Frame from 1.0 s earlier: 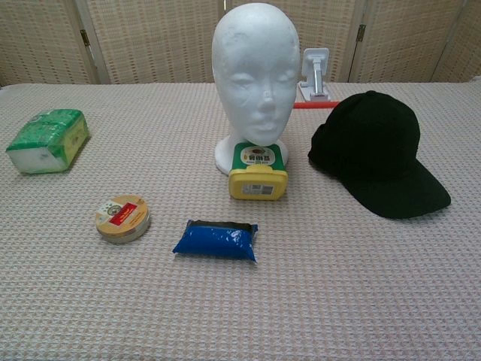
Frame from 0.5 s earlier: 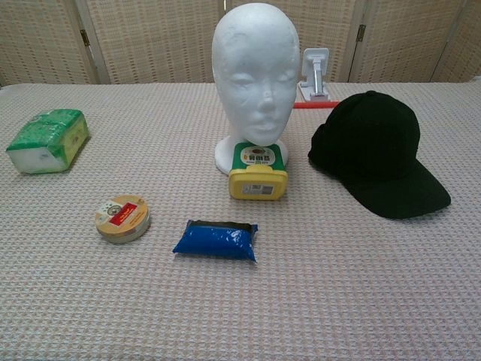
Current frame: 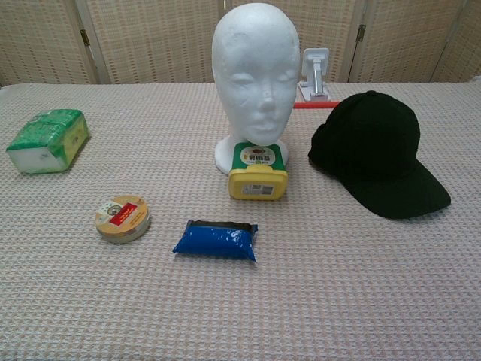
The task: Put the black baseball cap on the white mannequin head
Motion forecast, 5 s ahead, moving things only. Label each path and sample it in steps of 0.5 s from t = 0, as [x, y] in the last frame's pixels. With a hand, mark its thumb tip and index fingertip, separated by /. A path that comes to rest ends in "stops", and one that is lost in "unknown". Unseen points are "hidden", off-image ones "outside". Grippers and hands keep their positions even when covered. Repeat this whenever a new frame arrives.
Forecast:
black baseball cap: [375, 154] [375, 154] [375, 154] [375, 154] [374, 153] [368, 134] [382, 93] [384, 27] [333, 0] [259, 0] [249, 15]
right robot hand: outside [467, 237]/[446, 168] [442, 229]/[424, 169] [422, 220]/[413, 163] [417, 211]/[406, 171] [413, 184]/[411, 168] [432, 120]/[433, 104] [439, 56]/[437, 40] [389, 23]/[383, 6] [305, 20]/[299, 1] [297, 43]/[284, 18]

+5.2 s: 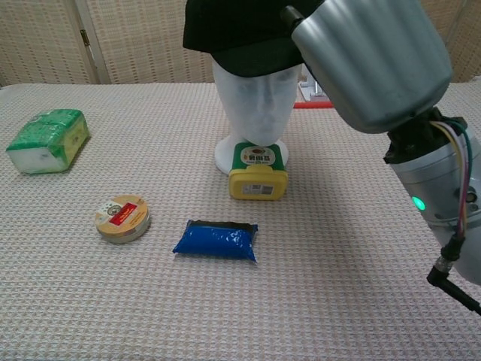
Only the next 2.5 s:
black baseball cap: [252, 23] [261, 32] [262, 48] [261, 56] stops
right robot hand: [302, 56]/[286, 26] [308, 63]/[290, 27] [310, 95]/[279, 20] [392, 119]/[353, 4] outside outside

